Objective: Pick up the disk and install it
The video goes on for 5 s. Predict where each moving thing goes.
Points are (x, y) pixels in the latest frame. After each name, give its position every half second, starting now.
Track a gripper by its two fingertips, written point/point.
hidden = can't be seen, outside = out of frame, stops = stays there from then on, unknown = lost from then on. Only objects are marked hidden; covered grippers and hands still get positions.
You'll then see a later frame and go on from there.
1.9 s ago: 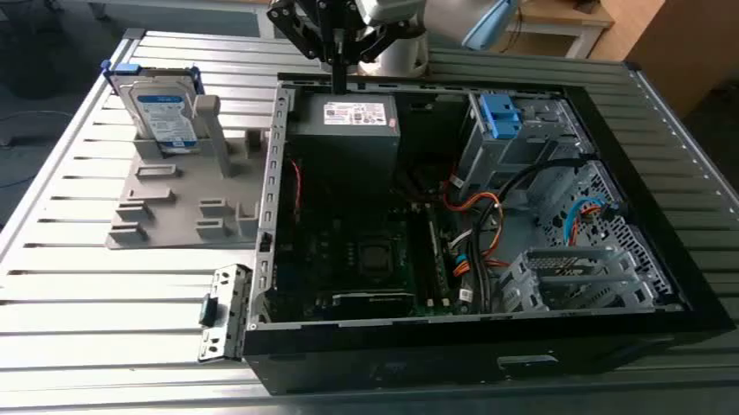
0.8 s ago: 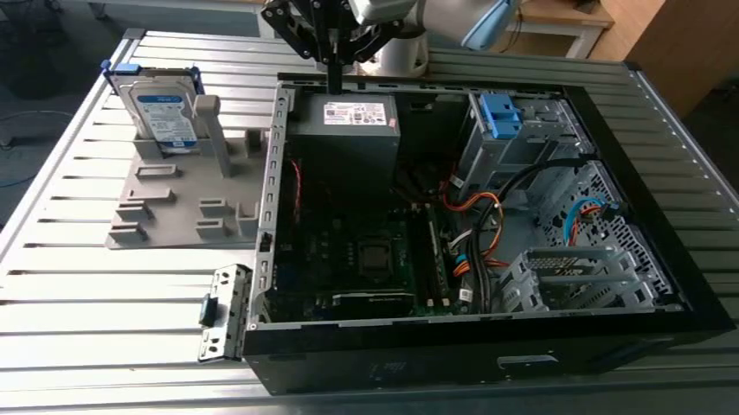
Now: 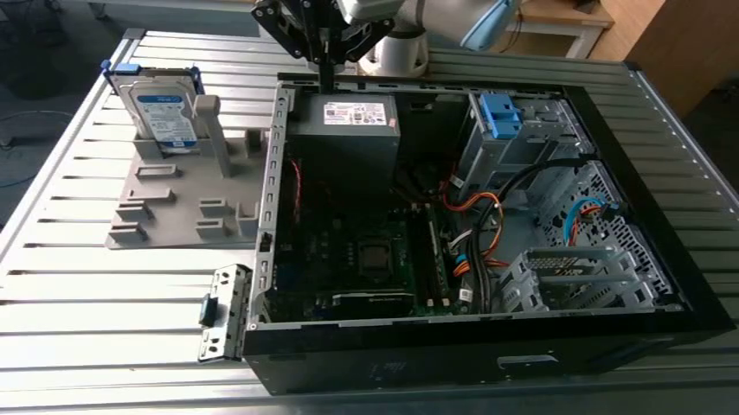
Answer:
gripper: (334, 91)/(334, 91) (330, 91)/(329, 91) (327, 91)/(326, 91) (323, 91)/(323, 91) (320, 91)/(319, 91) (316, 91)/(316, 91) (313, 90)/(312, 90) (310, 90)/(310, 90) (307, 90)/(306, 90) (303, 90)/(302, 90) (299, 90)/(298, 90)

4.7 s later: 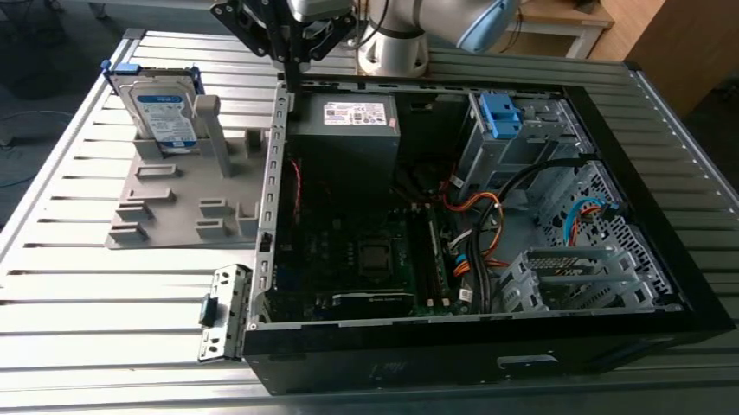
gripper: (301, 90)/(301, 90) (298, 90)/(297, 90) (294, 90)/(293, 90) (291, 90)/(290, 90) (288, 90)/(287, 90) (285, 90)/(284, 89) (280, 89)/(279, 89) (272, 89)/(271, 89) (265, 89)/(264, 89) (260, 89)/(259, 89) (255, 89)/(255, 89)

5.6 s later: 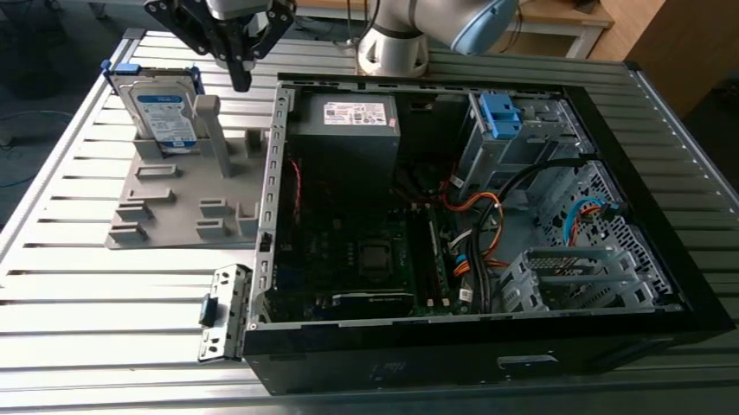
gripper: (250, 89)/(249, 89) (245, 89)/(244, 89) (240, 89)/(239, 89) (235, 89)/(235, 89) (230, 88)/(229, 88) (223, 88)/(222, 88) (217, 88)/(216, 88) (211, 88)/(211, 88) (206, 88)/(205, 88) (200, 88)/(200, 88) (195, 88)/(194, 88)

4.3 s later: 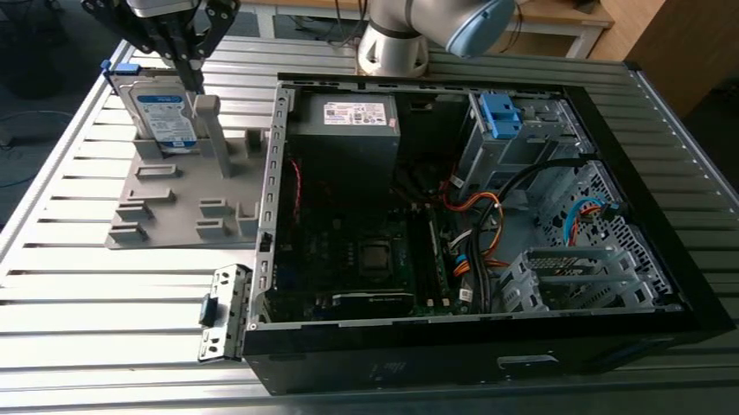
gripper: (202, 88)/(202, 88) (197, 88)/(196, 88) (191, 88)/(191, 88) (186, 88)/(186, 88) (181, 88)/(181, 88) (178, 88)/(177, 88) (173, 88)/(173, 88) (170, 88)/(169, 88) (166, 88)/(165, 88) (162, 89)/(162, 88) (158, 89)/(157, 89)

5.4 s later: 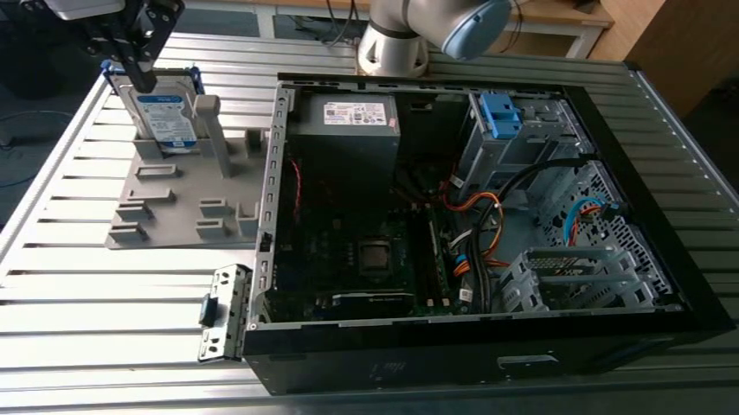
gripper: (155, 90)/(154, 90) (152, 91)/(152, 91) (150, 91)/(149, 91) (147, 92)/(146, 92) (144, 92)/(144, 92) (142, 93)/(142, 93) (140, 94)/(140, 94) (136, 95)/(135, 95) (134, 96)/(134, 96) (139, 92)/(138, 92) (142, 88)/(142, 88)

